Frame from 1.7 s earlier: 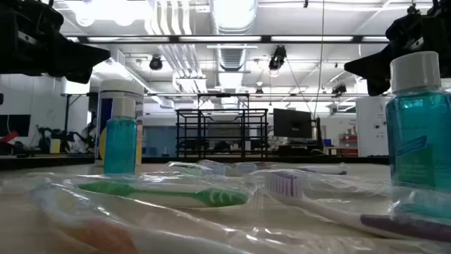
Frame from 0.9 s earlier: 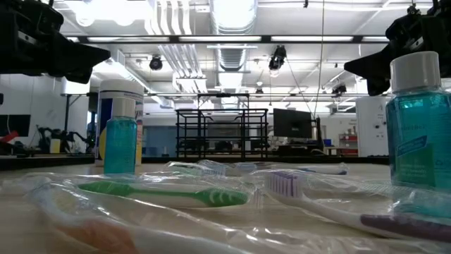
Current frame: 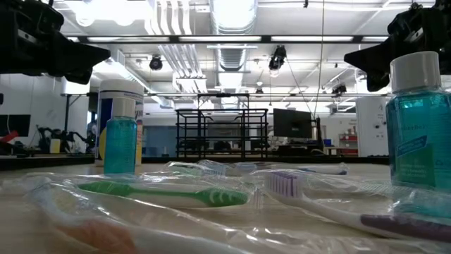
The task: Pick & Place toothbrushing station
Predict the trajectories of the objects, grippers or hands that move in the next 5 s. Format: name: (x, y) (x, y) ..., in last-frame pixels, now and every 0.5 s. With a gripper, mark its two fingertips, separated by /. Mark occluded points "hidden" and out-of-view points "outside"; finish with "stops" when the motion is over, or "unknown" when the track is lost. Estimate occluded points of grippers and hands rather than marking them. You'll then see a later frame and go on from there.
robot's right gripper: (344, 59)/(344, 59) (344, 41)/(344, 41) (321, 0)/(321, 0) outside outside outside outside/(376, 30) (447, 20)/(377, 60) (450, 48)/(380, 78) outside/(382, 83) outside/(395, 90)

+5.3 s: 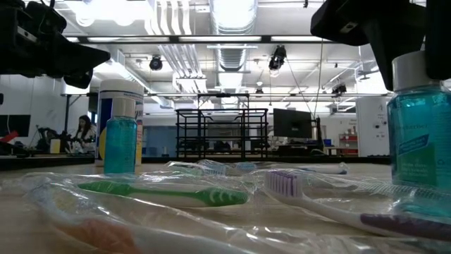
small teal mouthwash bottle: (424, 138) (360, 41) (333, 14) (316, 5) (316, 16) (328, 41) (320, 27) (290, 31) (255, 58) (225, 79) (216, 79)
robot's right gripper: (440, 76)/(403, 88) outside/(366, 11) outside outside (346, 4)/(341, 11) (350, 32)/(344, 38) (348, 15)/(342, 21) (296, 15)/(295, 18) (243, 35)/(238, 36) (231, 65)/(224, 64) (223, 61)/(215, 60)

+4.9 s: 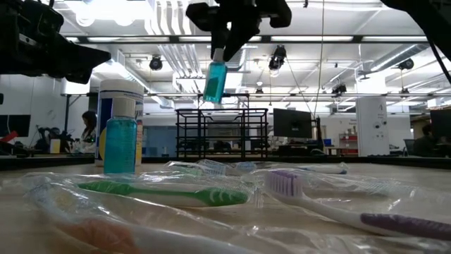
small teal mouthwash bottle: (216, 77) (217, 91) (219, 101) (222, 111) (228, 116) (227, 119) (230, 130) (228, 134) stops
robot's right gripper: (224, 59)/(217, 59) (223, 75)/(215, 75) (229, 85)/(220, 85) (229, 96)/(219, 95) (233, 98)/(224, 98) (234, 100)/(224, 99) (239, 112)/(230, 112) (238, 119)/(229, 119) (236, 113)/(218, 112) (229, 83)/(213, 83) outside

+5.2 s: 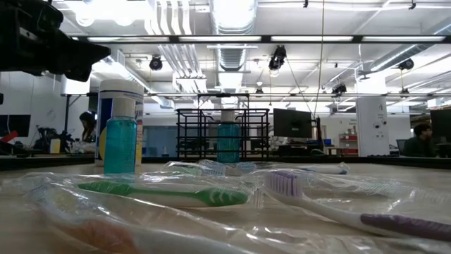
robot's left gripper: (107, 56)/(106, 55) (108, 57)/(108, 56) (109, 59)/(109, 58) (110, 56)/(109, 56) (112, 33)/(112, 33) (131, 44)/(128, 41) (156, 47)/(132, 35) (147, 69)/(106, 52) (146, 98)/(106, 88) (148, 110)/(110, 103) (148, 112)/(113, 107)
robot's right gripper: outside outside outside (332, 5)/(331, 5) (330, 28)/(330, 28) (330, 27)/(330, 27) (331, 26)/(330, 27) (330, 28)/(330, 28) (329, 38)/(328, 38) stops

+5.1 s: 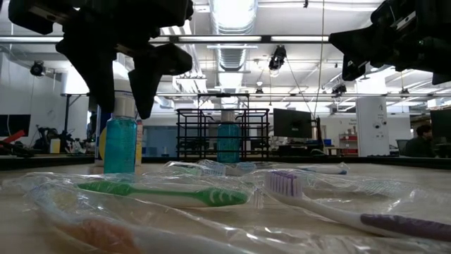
small teal mouthwash bottle: (121, 138) (120, 138) (119, 99) (114, 40) (102, 40) (115, 49) (124, 50) (119, 24) (118, 11) hidden (198, 24)
robot's left gripper: (147, 113)/(115, 108) (138, 112)/(123, 110) (132, 88)/(116, 85) (121, 3)/outside (99, 18)/(86, 11) (118, 18)/(109, 12) (111, 40)/(103, 34) (107, 16)/(100, 10) (109, 5)/outside outside (195, 12)/(188, 12)
robot's right gripper: (329, 38)/(328, 38) (329, 38)/(328, 38) (328, 41)/(328, 41) (328, 40)/(328, 40) (331, 27)/(330, 27) (333, 21)/(333, 21) (333, 21)/(333, 22) (333, 21)/(333, 22) (334, 17)/(334, 17) (331, 20)/(331, 20) (331, 20)/(331, 21)

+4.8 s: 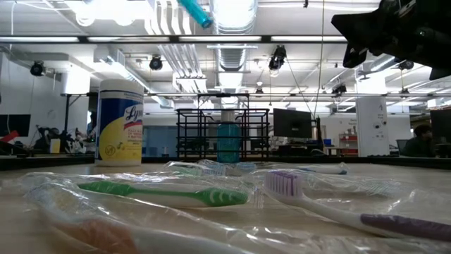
small teal mouthwash bottle: (192, 8) (208, 50) (216, 76) (216, 87) (218, 79) (217, 78) (212, 88) (212, 104) (212, 111) (211, 121) (211, 123)
robot's left gripper: outside (203, 35)/(195, 37) (211, 55)/(203, 58) (211, 65)/(202, 68) (213, 56)/(204, 59) (211, 55)/(202, 58) (208, 67)/(198, 69) (209, 82)/(199, 84) (210, 89)/(200, 91) (210, 100)/(200, 101) (210, 100)/(200, 102)
robot's right gripper: (331, 20)/(331, 20) (331, 21)/(331, 21) (331, 21)/(331, 21) (331, 21)/(331, 22) (331, 22)/(330, 22) (331, 22)/(330, 22) (329, 29)/(329, 29) stops

